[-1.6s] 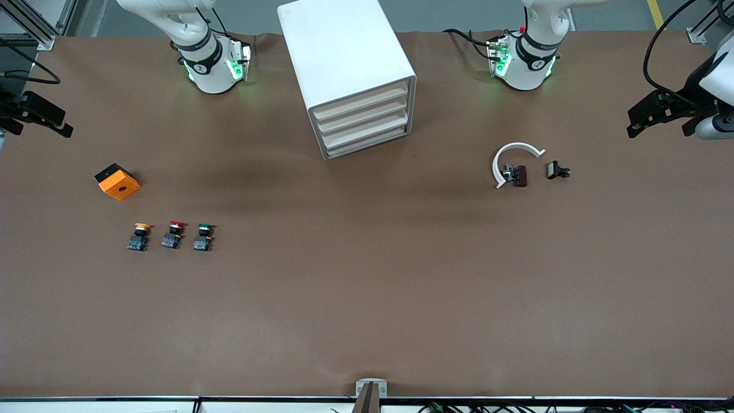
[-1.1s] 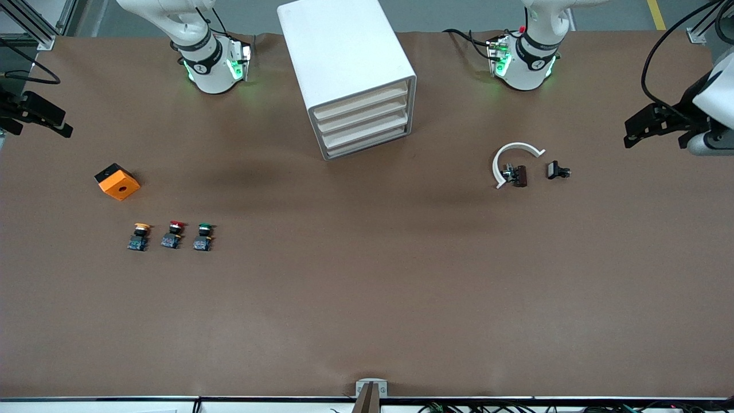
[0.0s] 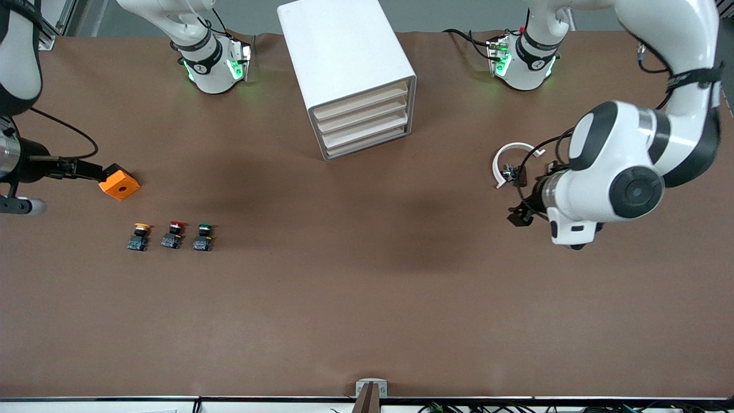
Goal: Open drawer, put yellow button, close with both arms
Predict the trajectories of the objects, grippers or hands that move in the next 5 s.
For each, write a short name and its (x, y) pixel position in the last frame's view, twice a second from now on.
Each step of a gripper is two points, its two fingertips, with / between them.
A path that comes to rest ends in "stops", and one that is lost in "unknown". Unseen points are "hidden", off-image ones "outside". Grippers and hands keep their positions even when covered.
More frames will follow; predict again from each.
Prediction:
yellow push button: (139, 236) (139, 236) (139, 236) (139, 236) (139, 236) (139, 236) (139, 235) (140, 230) (142, 226) (183, 200) (274, 155)
white drawer: (353, 72) (353, 72) (353, 72) (353, 72) (353, 72) (353, 72) (356, 79) (363, 98) (370, 118) (374, 128) (374, 128)
robot's left gripper: (513, 210)/(537, 182) (458, 206)/(461, 172) (418, 184)/(412, 155) (391, 158)/(384, 137) (381, 135)/(376, 115) (371, 122)/(367, 106) (362, 108)/(360, 100) (369, 125)/(368, 121) (382, 154)/(382, 150) (392, 183)/(388, 167) (420, 220)/(419, 185)
robot's right gripper: (63, 174)/(103, 176) (61, 202)/(100, 207) (80, 233)/(114, 238) (98, 246)/(129, 250) (108, 245)/(139, 249) (115, 244)/(145, 247) (122, 243)/(149, 246) (131, 245)/(144, 246) (128, 241)/(142, 243) (170, 210)/(183, 216) (269, 163)/(281, 171)

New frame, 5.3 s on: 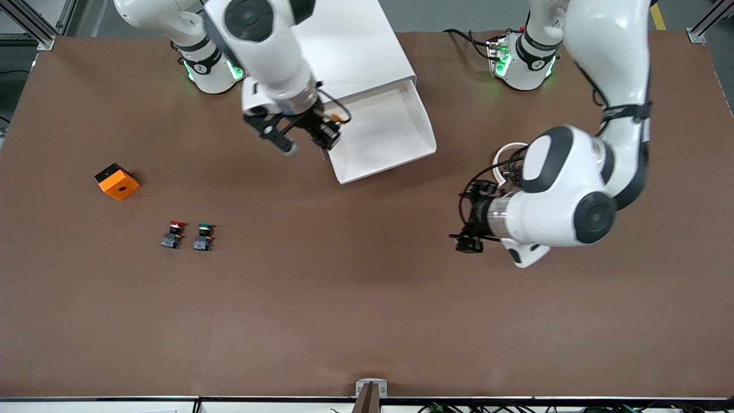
yellow push button: (330, 128) (364, 131) (398, 134) (396, 135) (394, 135) (393, 135) (393, 135) (393, 135) (386, 126) hidden hidden
white drawer: (374, 128) (374, 128) (374, 128) (374, 128) (374, 128) (374, 128) (374, 128) (374, 128) (369, 118) (362, 99) (357, 89)
robot's left gripper: (451, 235)/(460, 197) (501, 236)/(527, 205) (520, 225)/(556, 205) (523, 212)/(562, 202) (497, 193)/(534, 188) (455, 180)/(492, 181) (429, 169)/(465, 175) (413, 179)/(447, 180) (393, 164)/(426, 163) (381, 145)/(413, 146) (372, 133)/(404, 135)
robot's right gripper: (318, 137)/(330, 146) (366, 134)/(378, 143) (382, 138)/(394, 147) (384, 136)/(395, 145) (381, 138)/(394, 148) (367, 133)/(394, 153) (317, 155)/(353, 170) (203, 186)/(246, 193) (116, 190)/(160, 191) (46, 192)/(91, 187) (32, 191)/(78, 185)

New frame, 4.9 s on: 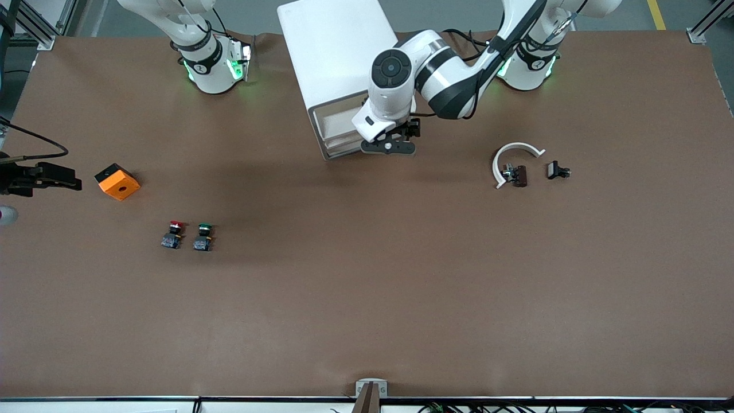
robot's left gripper: (374, 135)/(405, 137) (368, 129)/(400, 130) (367, 133)/(399, 132) (403, 175)/(437, 168) (530, 199)/(568, 184) (628, 190)/(670, 176) (674, 146)/(726, 138) (681, 129)/outside (657, 110)/(710, 107) (624, 112)/(676, 114) (622, 113)/(673, 114)
robot's right gripper: (33, 191)/(78, 185) (25, 187)/(72, 181) (4, 153)/(53, 153) (8, 141)/(57, 142) (16, 134)/(64, 133) (22, 125)/(70, 124) (19, 124)/(66, 124) (25, 121)/(70, 123) stops

